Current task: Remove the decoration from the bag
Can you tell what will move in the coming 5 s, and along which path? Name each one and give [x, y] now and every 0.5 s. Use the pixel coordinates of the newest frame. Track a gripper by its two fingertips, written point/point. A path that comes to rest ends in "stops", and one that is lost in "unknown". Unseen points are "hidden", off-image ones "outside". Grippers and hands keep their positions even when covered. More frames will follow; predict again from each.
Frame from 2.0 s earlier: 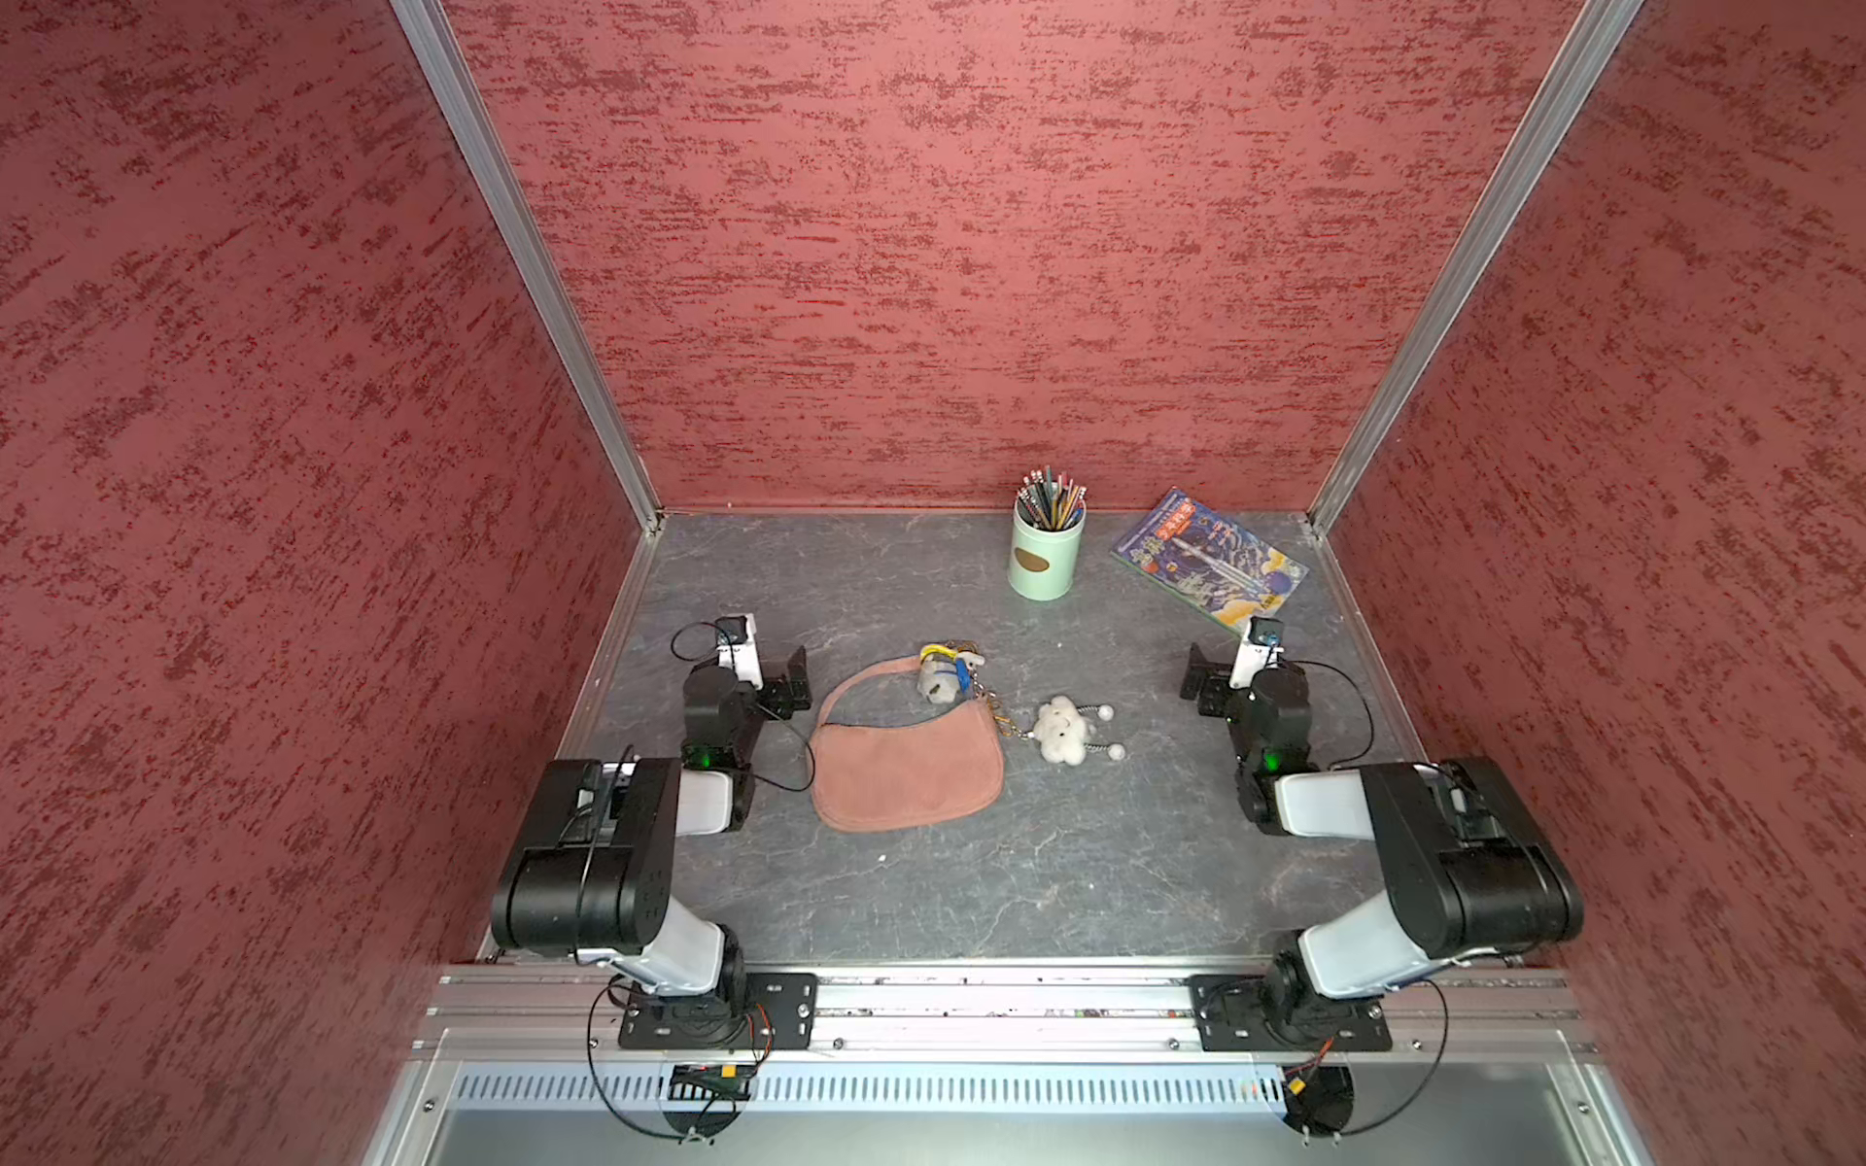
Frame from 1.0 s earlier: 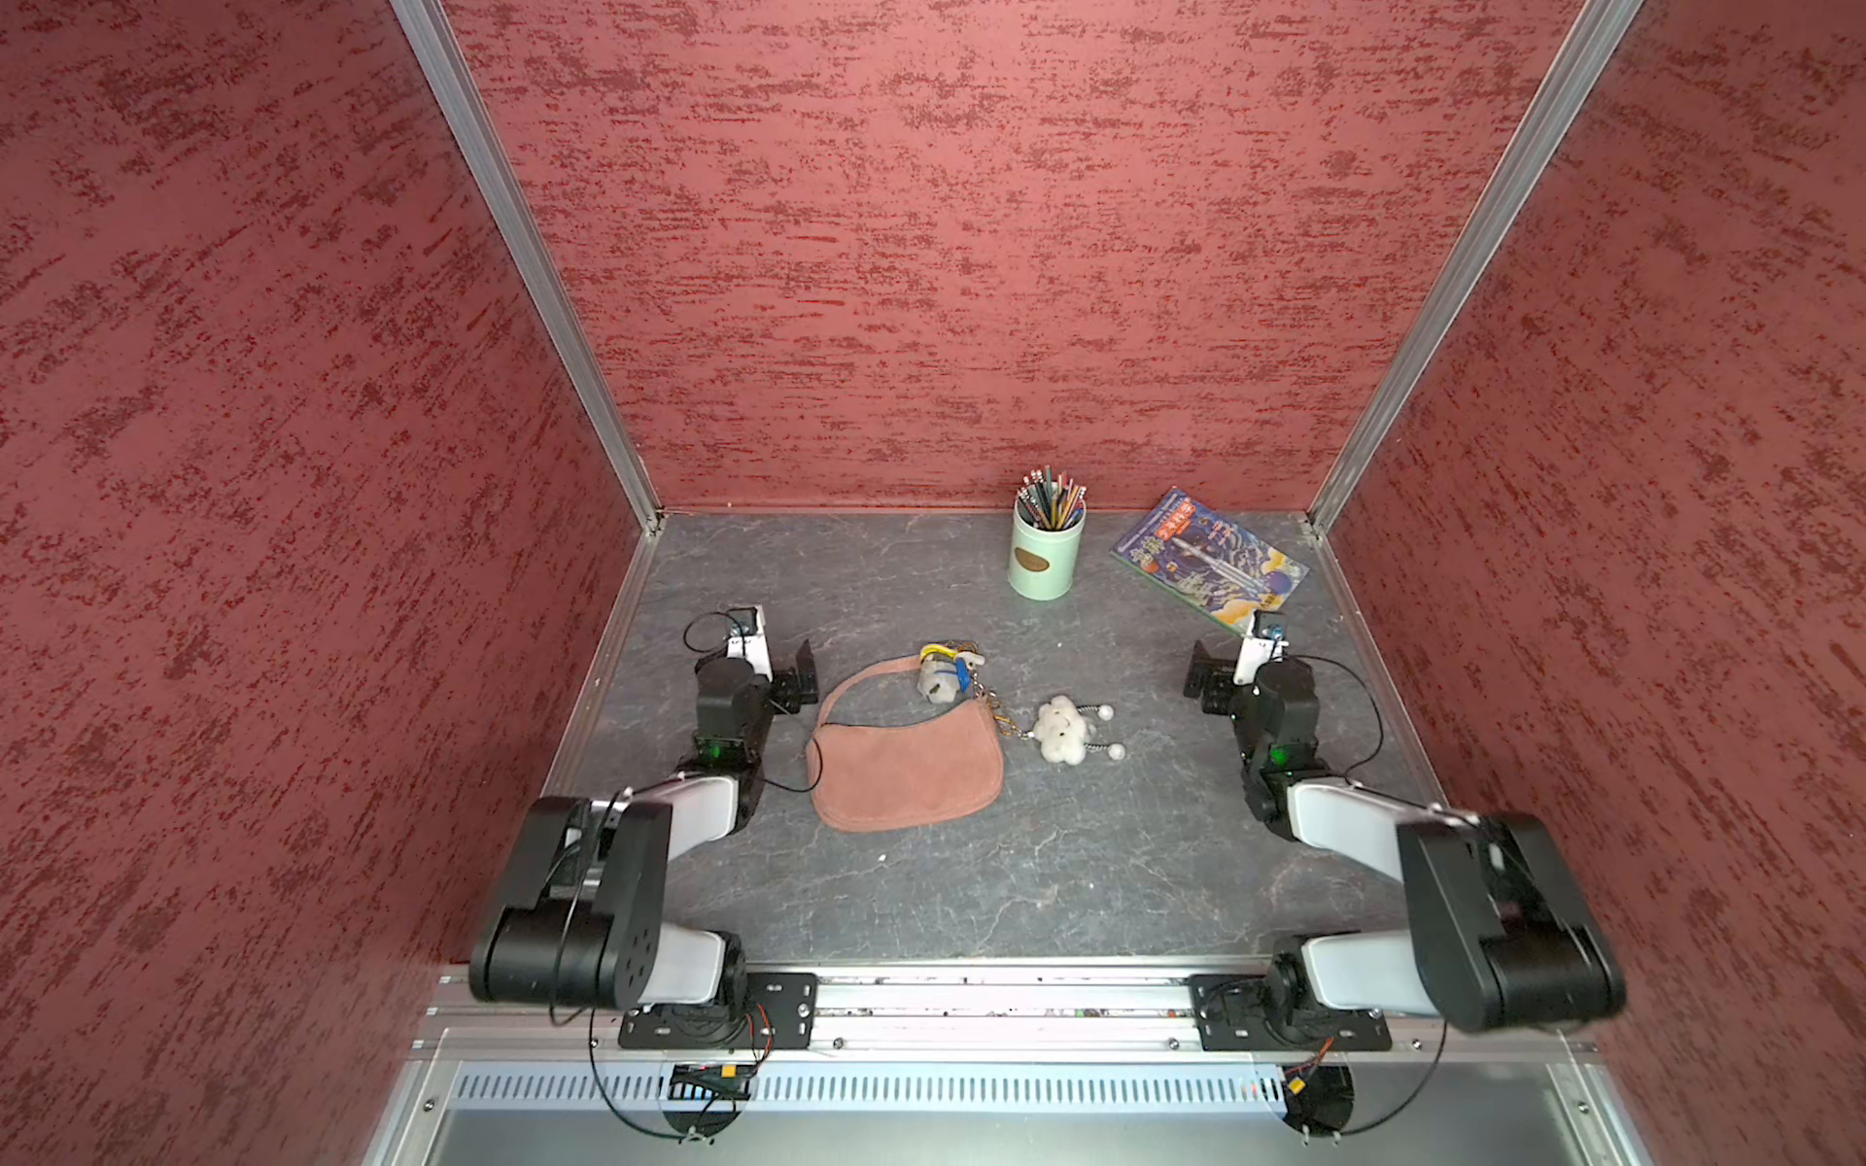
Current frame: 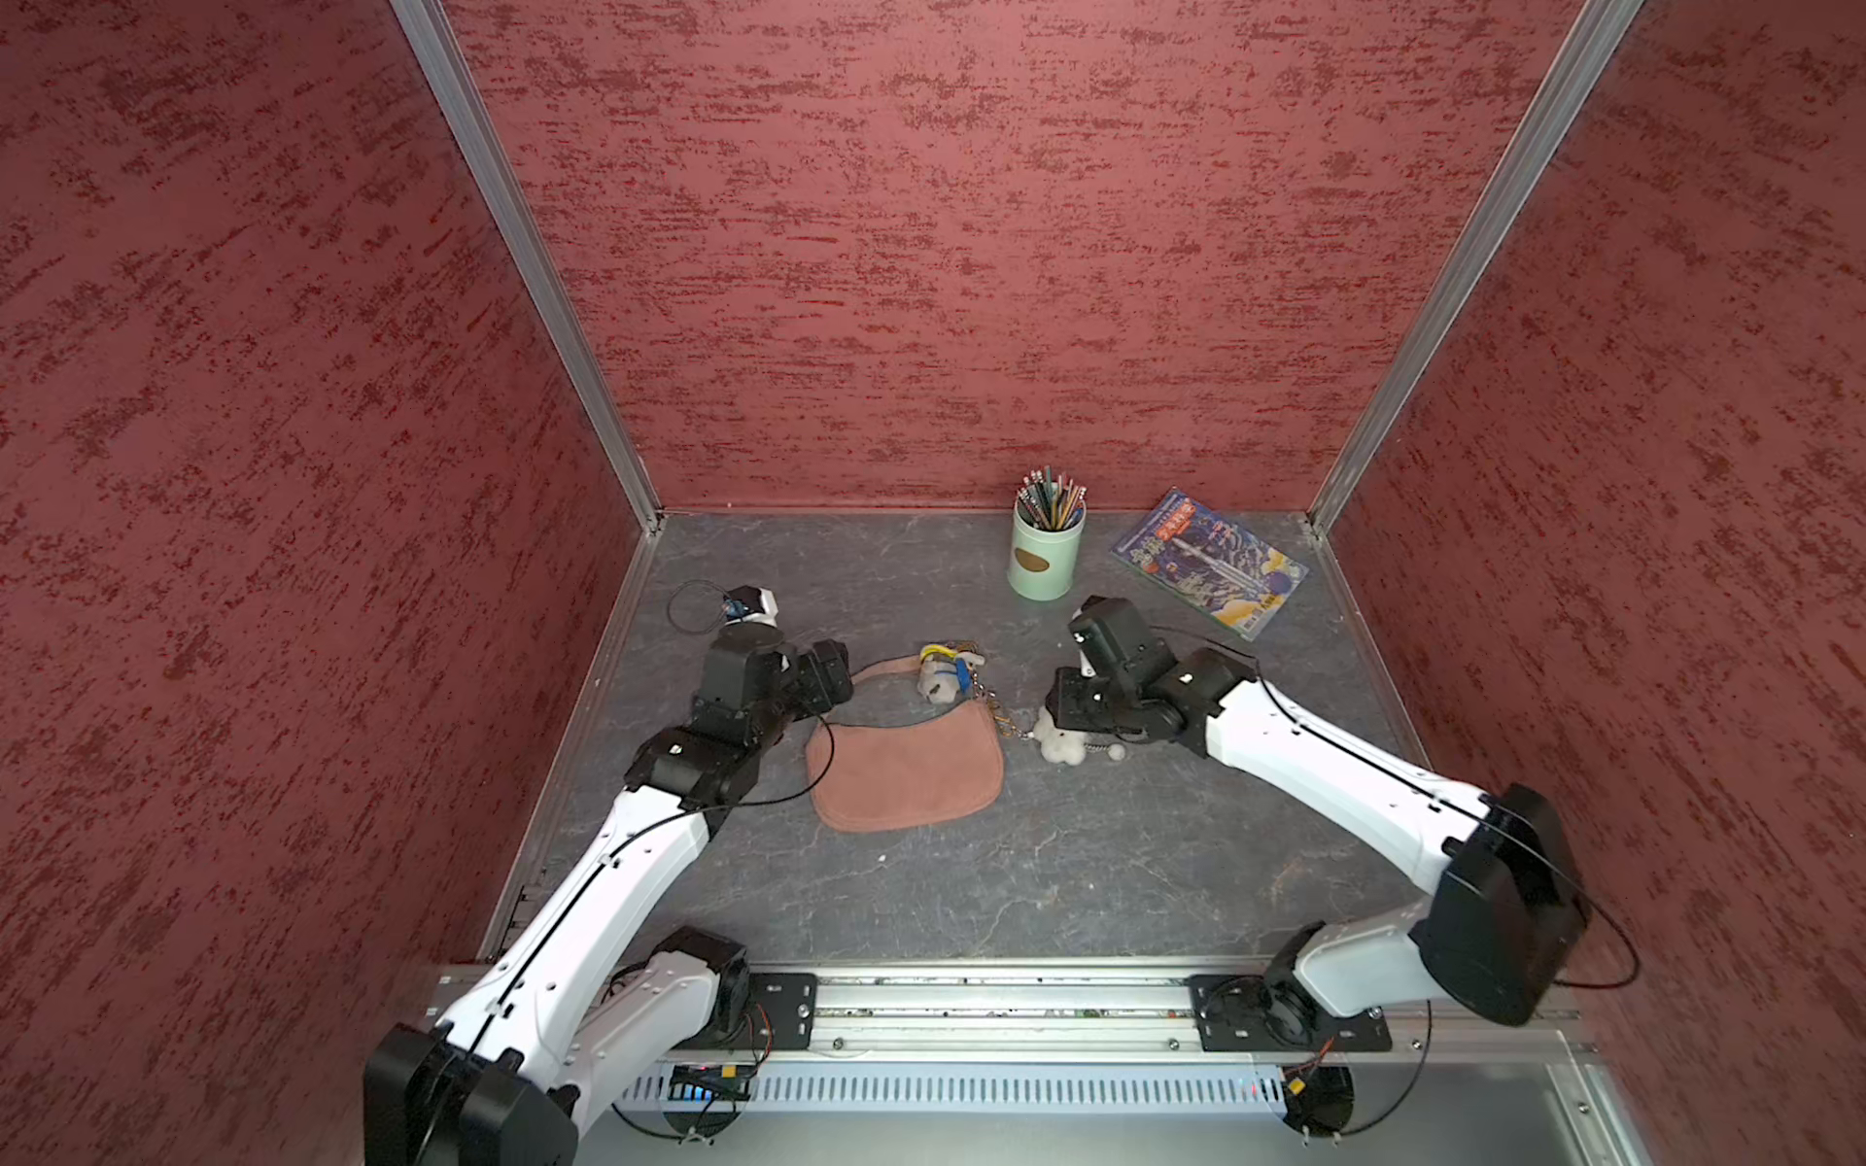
pink shoulder bag: [907, 761] [907, 761] [907, 764] [907, 764] [907, 764] [907, 764] [925, 753] [935, 744] [945, 735] [953, 729] [959, 726]
white plush cloud charm: [1067, 732] [1067, 732] [1067, 732] [1067, 732] [1067, 732] [1067, 732] [1034, 721] [1018, 708] [1010, 689] stops
yellow, blue and grey charm: [945, 676] [945, 676] [945, 676] [945, 676] [936, 670] [930, 668] [938, 665] [958, 648] [965, 633] hidden hidden
robot's left gripper: [780, 669]/[842, 650] [835, 708]/[884, 691] [877, 710]/[920, 696] [914, 734]/[954, 720] [901, 727]/[939, 711] [914, 715]/[953, 704] [945, 691]/[983, 688] [979, 664]/[1014, 670] [986, 642]/[1013, 651] stops
robot's right gripper: [1048, 702]/[1071, 704] [991, 743]/[1007, 741] [996, 737]/[1016, 736] [973, 674]/[994, 672] [968, 677]/[985, 674] [967, 671]/[970, 670] [977, 637]/[980, 638] [983, 625]/[986, 626] stops

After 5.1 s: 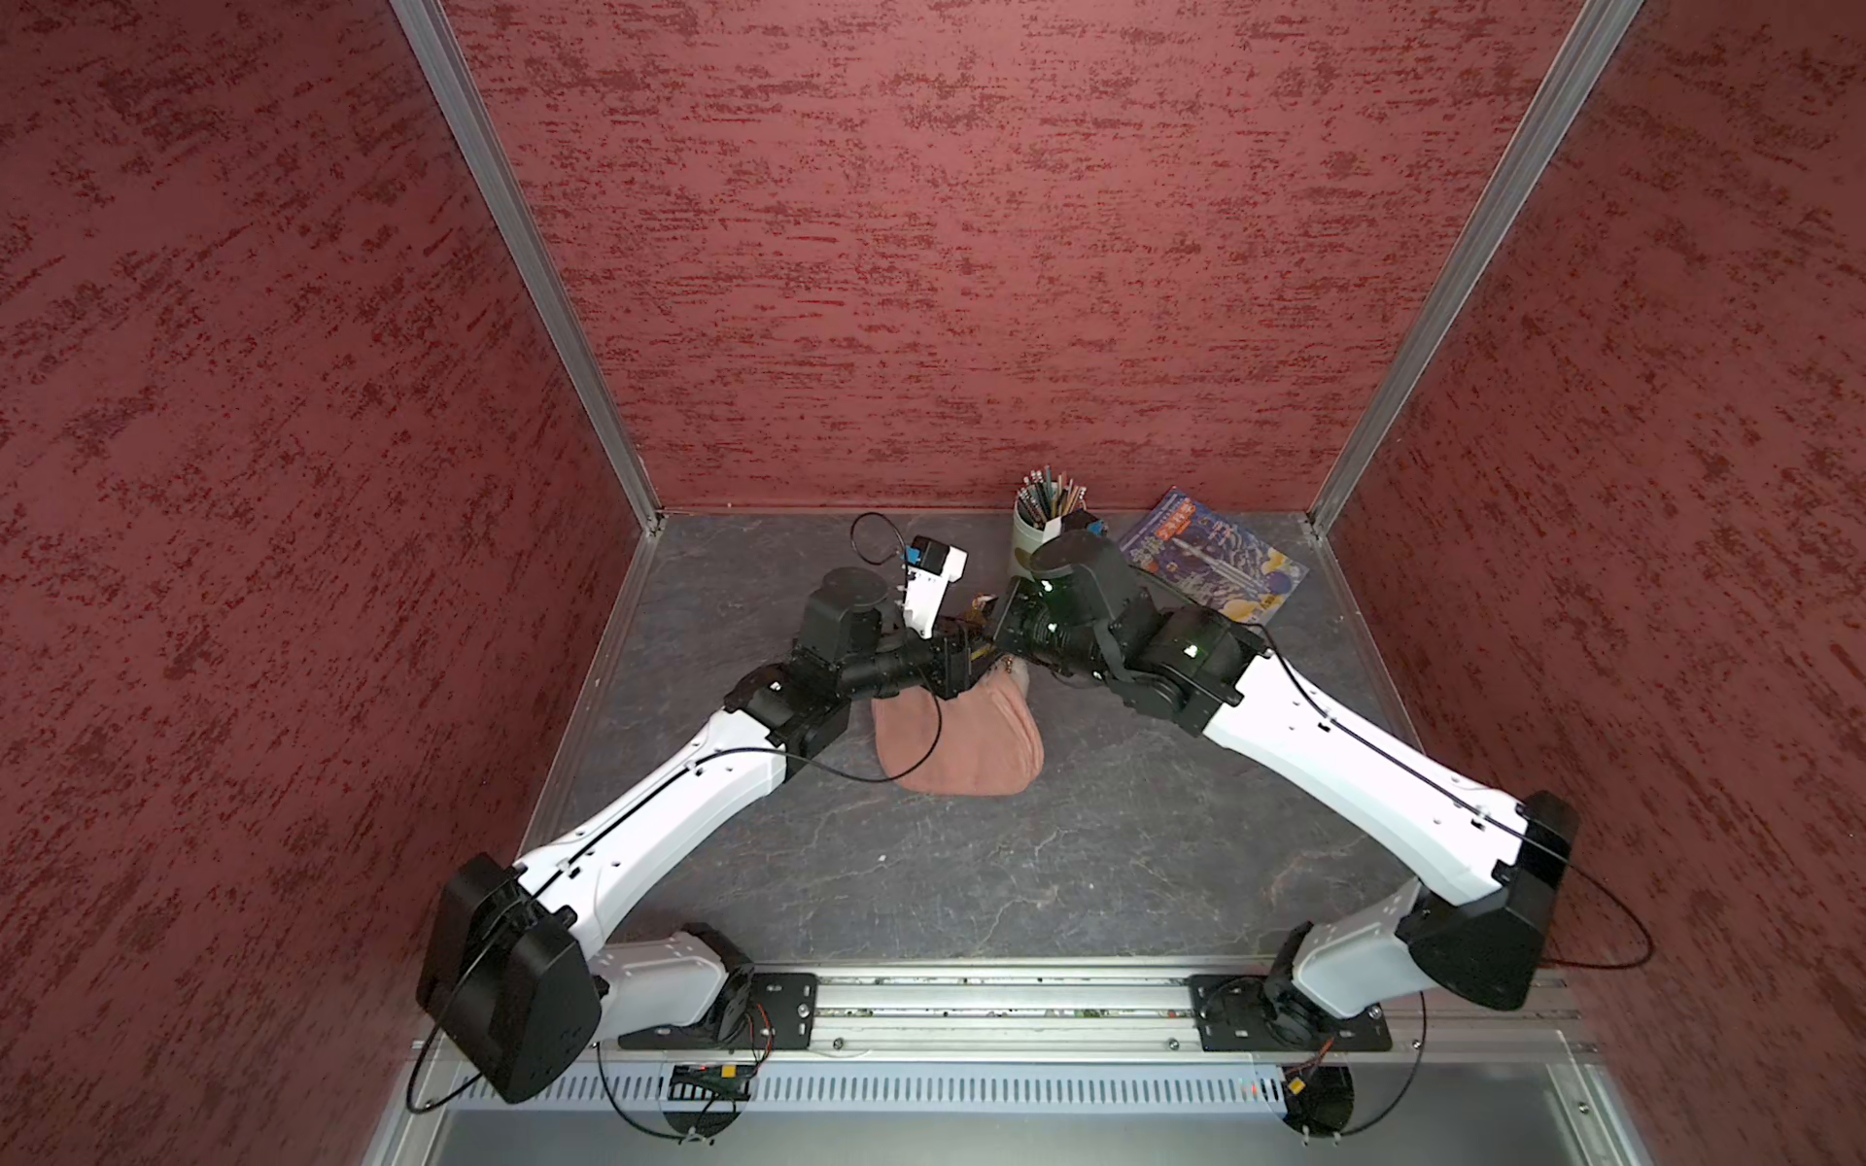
pink shoulder bag: [959, 726] [966, 720] [972, 713] [979, 716] [984, 757] [980, 740] [981, 713] [974, 708] [977, 710] [982, 740] [980, 737]
white plush cloud charm: [1012, 679] hidden hidden hidden hidden [1032, 711] hidden hidden hidden [1044, 755] [1044, 735]
robot's left gripper: [993, 632]/[1011, 640] [1001, 633]/[1004, 634] [978, 612]/[980, 613] [984, 623]/[984, 625] [994, 649]/[994, 651] [995, 636]/[995, 638] [984, 614]/[986, 615] [986, 601]/[988, 602] [987, 627]/[988, 630] [985, 640]/[985, 643] [990, 647]/[989, 650]
robot's right gripper: [984, 611]/[987, 613] [985, 608]/[988, 609] [1009, 578]/[1026, 581] [1023, 653]/[1030, 642] [1009, 680]/[1010, 667] [1010, 675]/[1011, 671] [1009, 656]/[1013, 652] [1002, 664]/[1017, 649] [1064, 620]/[1079, 605] [1014, 687]/[1026, 651] [990, 700]/[1005, 662]

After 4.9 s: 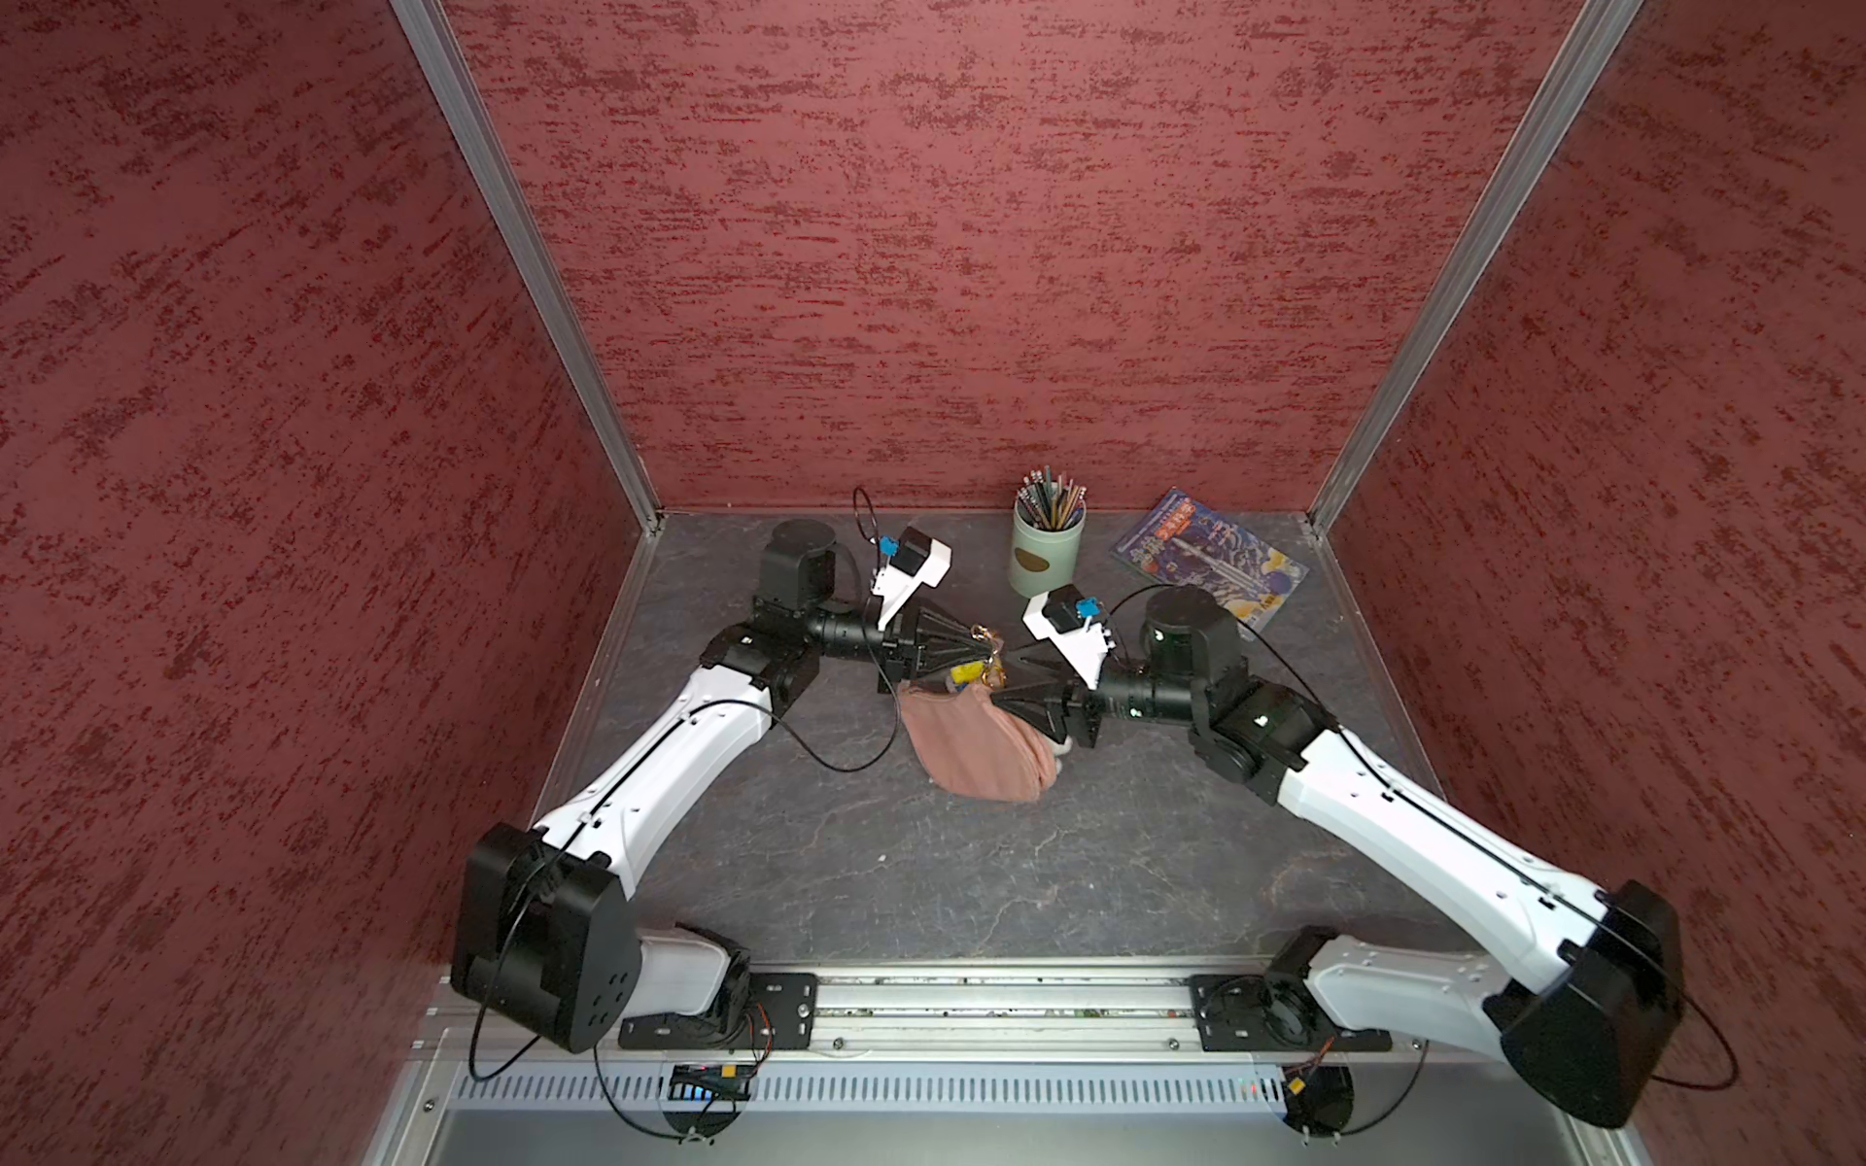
robot's right gripper: [991, 700]/[1006, 662] [989, 694]/[1002, 666] [993, 686]/[1001, 671] [991, 685]/[1002, 665] [984, 687]/[997, 664] [984, 684]/[997, 662] [986, 680]/[995, 666] [997, 655]/[1007, 645] [1008, 634]/[1017, 628] [1020, 644]/[1032, 636] [1034, 636]/[1043, 630]

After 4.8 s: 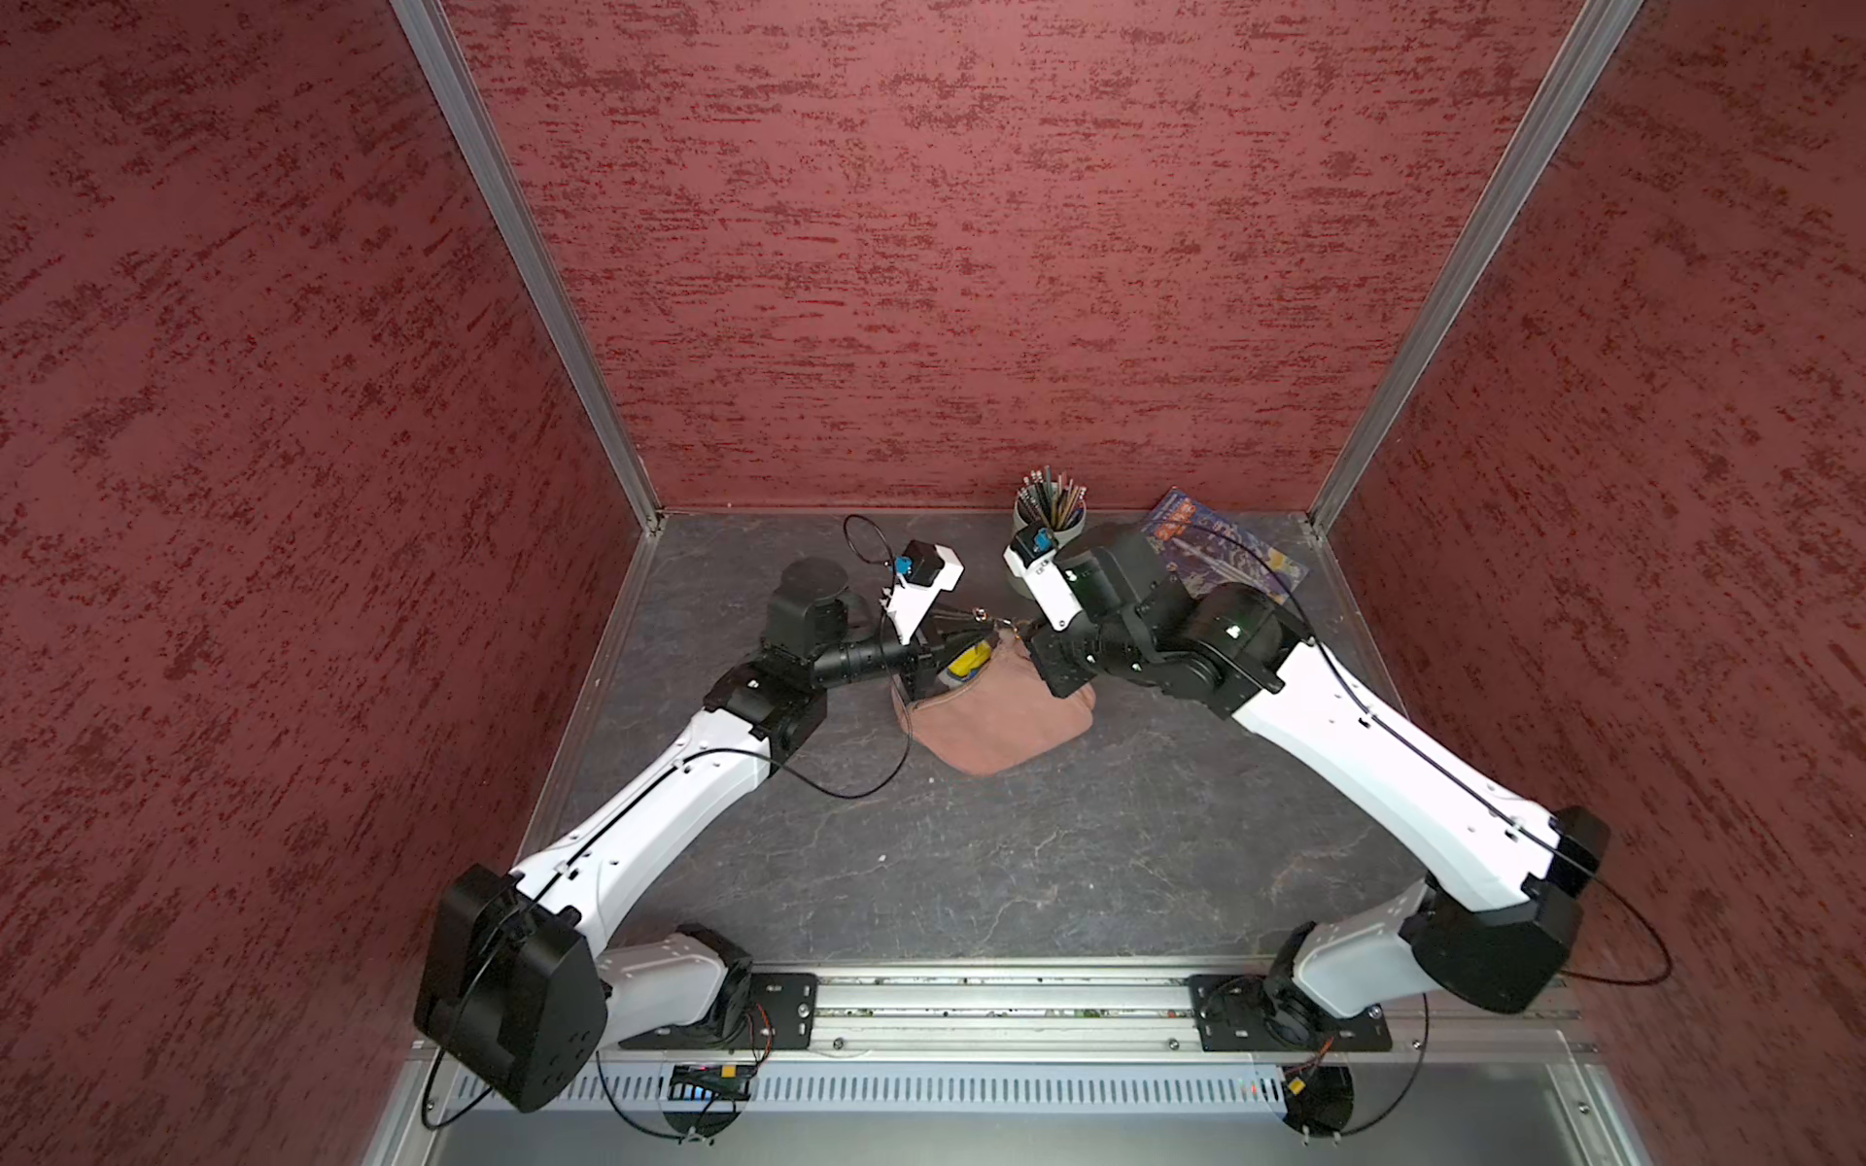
pink shoulder bag: [997, 705] [1009, 721] [1019, 730] [978, 720] [958, 719] [956, 720] [956, 720] [959, 720] [967, 720] [965, 715] [905, 692]
white plush cloud charm: hidden hidden [1079, 685] [1113, 749] [1093, 777] [1087, 773] stops
yellow, blue and grey charm: [965, 662] [983, 676] [991, 685] [924, 687] [899, 688] [898, 688] [898, 688] [901, 688] [912, 688] [915, 674] hidden
robot's left gripper: [988, 622]/[990, 625] [1008, 636]/[1010, 639] [1011, 649]/[1013, 652] [929, 649]/[931, 652] [907, 644]/[910, 647] [908, 645]/[911, 647] [908, 645]/[911, 648] [911, 647]/[914, 649] [925, 646]/[928, 648] [934, 626]/[937, 629] [854, 540]/[885, 544]
robot's right gripper: [1028, 640]/[1040, 631] [1034, 632]/[1044, 626] [1032, 622]/[1044, 616] [1093, 682]/[1107, 678] [1085, 716]/[1099, 715] [1085, 693]/[1100, 693] [1083, 693]/[1101, 692] [1077, 686]/[1109, 684] [1028, 678]/[1061, 660] [967, 733]/[989, 700] [926, 660]/[930, 661]

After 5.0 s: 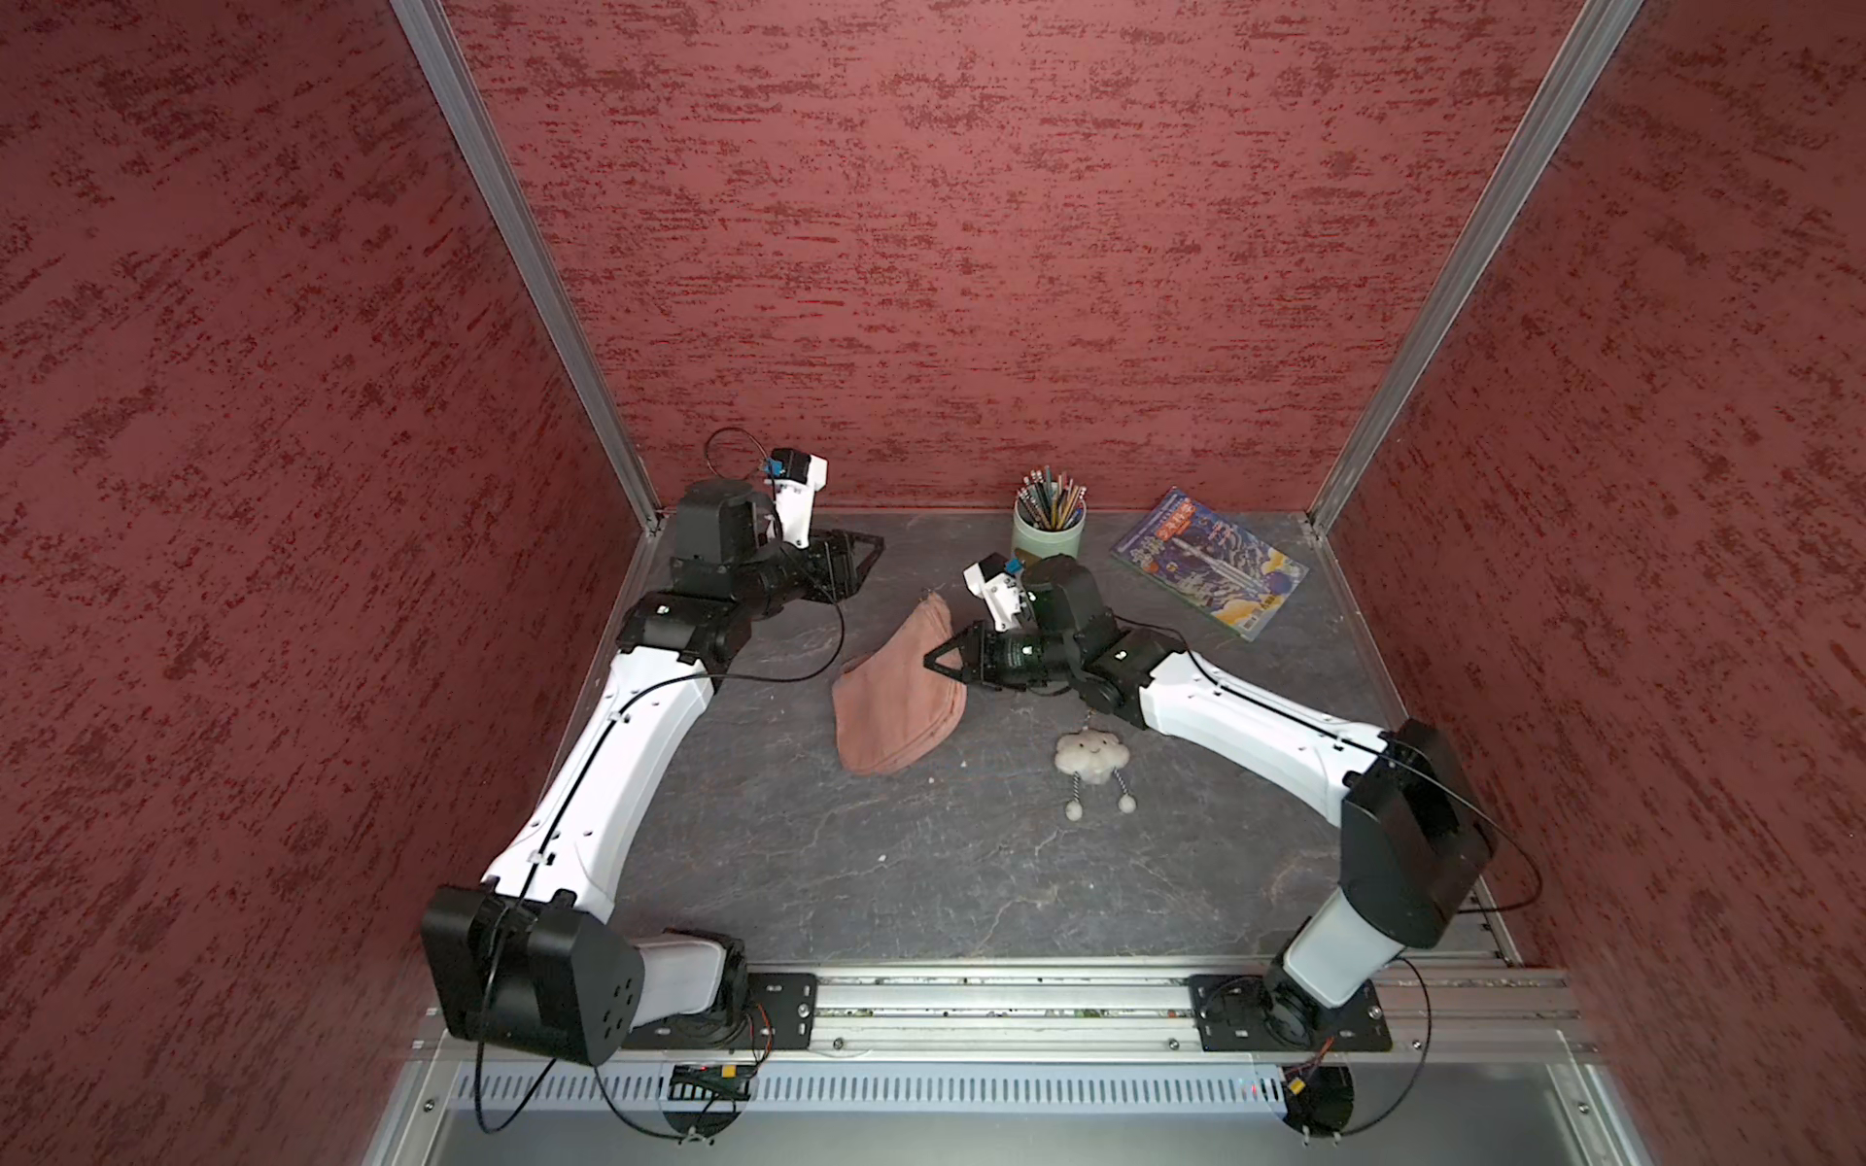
pink shoulder bag: [901, 691] [909, 721] [918, 751] [925, 774] [931, 769] [936, 761] [942, 750] [943, 748] [951, 753] [963, 764] [968, 772]
yellow, blue and grey charm: hidden hidden hidden [926, 699] [933, 695] [938, 692] [941, 689] [938, 690] [955, 691] [994, 700] [1012, 710]
robot's left gripper: [850, 540]/[882, 544] [836, 617]/[870, 612] [849, 683]/[890, 681] [852, 701]/[891, 702] [890, 686]/[895, 687] [909, 635]/[909, 635] [915, 624]/[916, 624] [904, 619]/[911, 622] [921, 706]/[958, 711] [981, 701]/[1010, 705] [993, 688]/[1015, 691]
robot's right gripper: [926, 661]/[930, 663] [966, 773]/[992, 787] [978, 680]/[1016, 680] [957, 678]/[991, 673] [961, 685]/[990, 684] [979, 652]/[1003, 647] [948, 663]/[971, 639] [954, 645]/[958, 642] [987, 647]/[994, 648] stops

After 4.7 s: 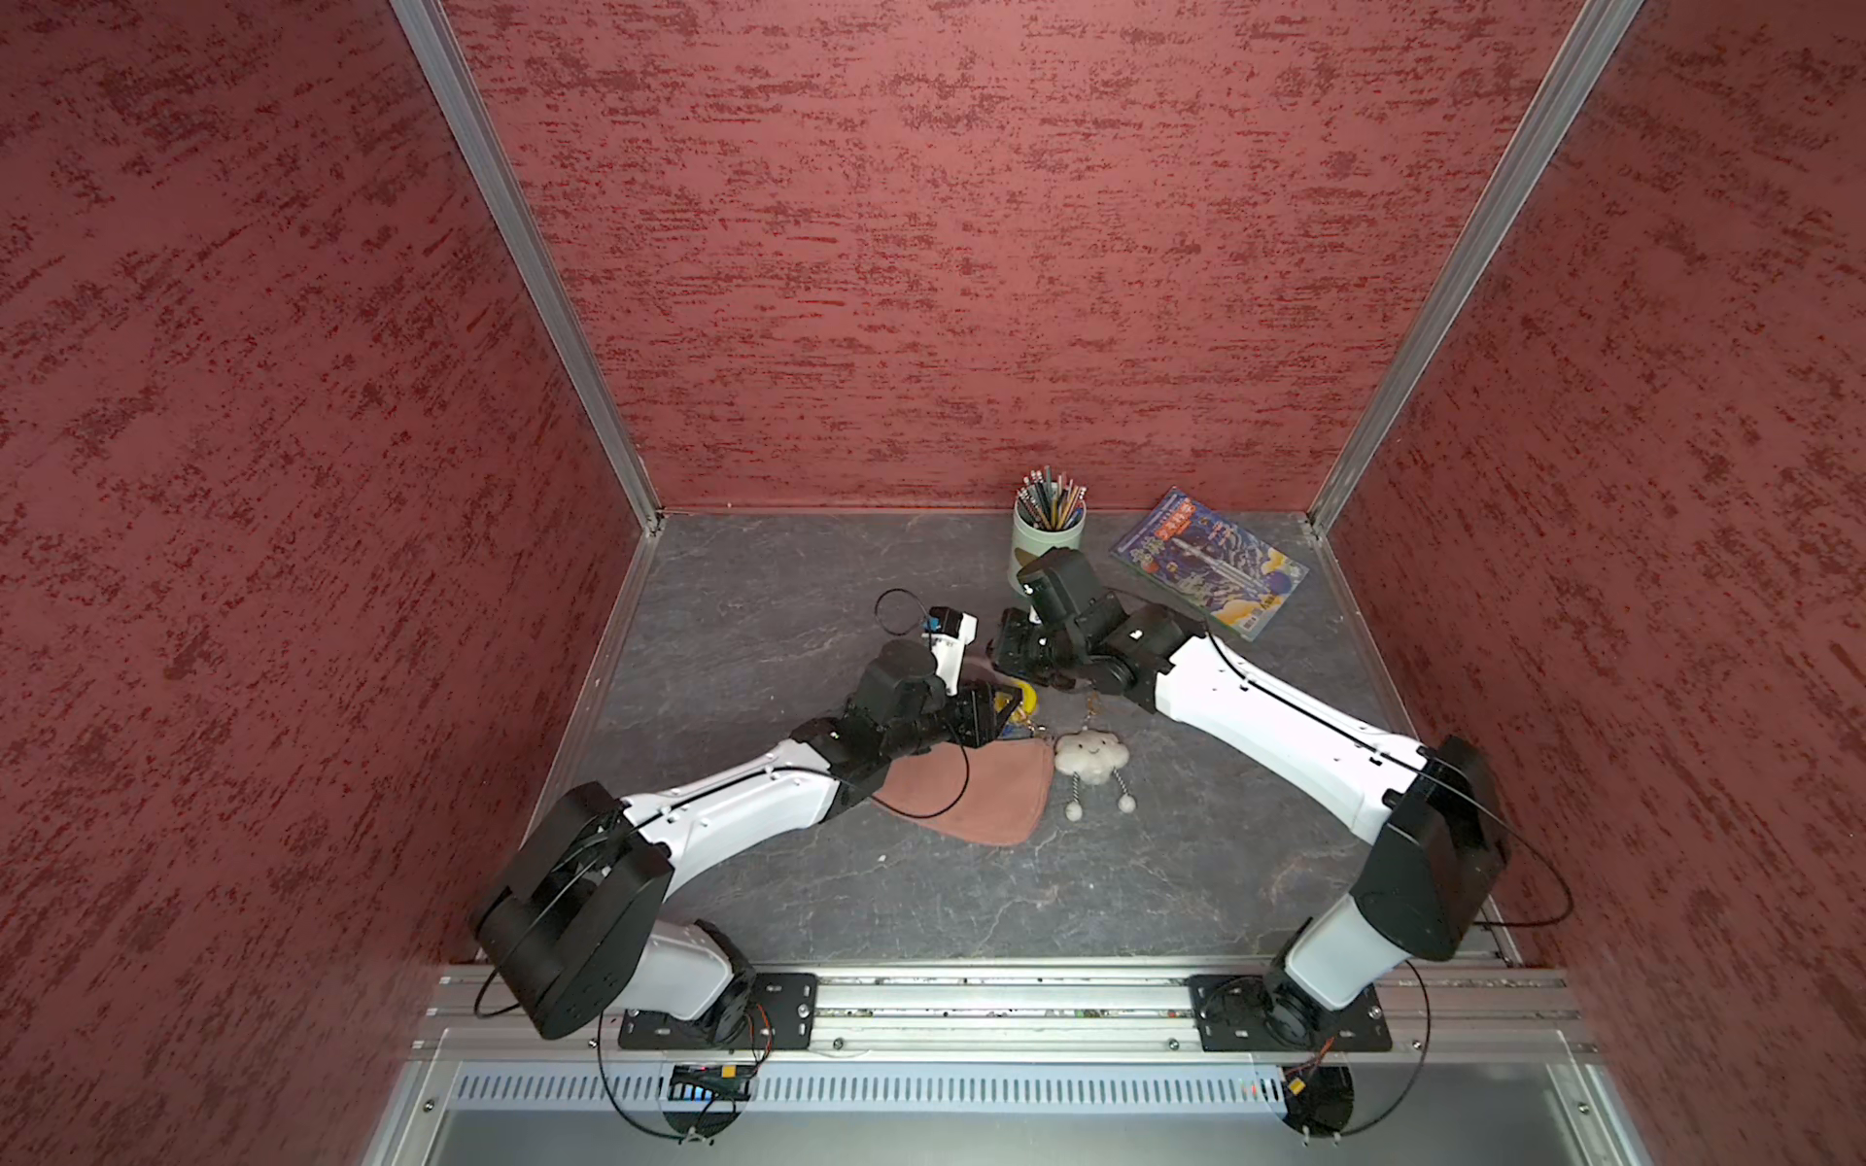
pink shoulder bag: [968, 770] [968, 774] [968, 778] [968, 778] [968, 778] [969, 779] [971, 781] [953, 809] [951, 805] [946, 796] [927, 786]
yellow, blue and grey charm: [1012, 705] [1012, 713] [1012, 721] [1020, 726] [1018, 726] hidden hidden [1006, 755] [1009, 748] [1003, 738] [982, 720]
robot's left gripper: [994, 691]/[1020, 695] [992, 701]/[1020, 704] [949, 737]/[973, 739] [946, 739]/[970, 740] [951, 740]/[974, 742] [954, 743]/[977, 744] [962, 744]/[988, 752] [983, 724]/[1011, 739] [1002, 693]/[1020, 702] [1007, 692]/[1011, 693] [979, 675]/[982, 674]
robot's right gripper: [987, 650]/[998, 654] [993, 657]/[1009, 662] [1026, 715]/[1055, 707] [1017, 727]/[1042, 717] [1014, 736]/[1040, 724] [1012, 747]/[1028, 736] [1012, 715]/[1014, 713] [1000, 678]/[1003, 678] [993, 675]/[996, 675] [991, 672]/[993, 672] [1008, 706]/[1035, 694]

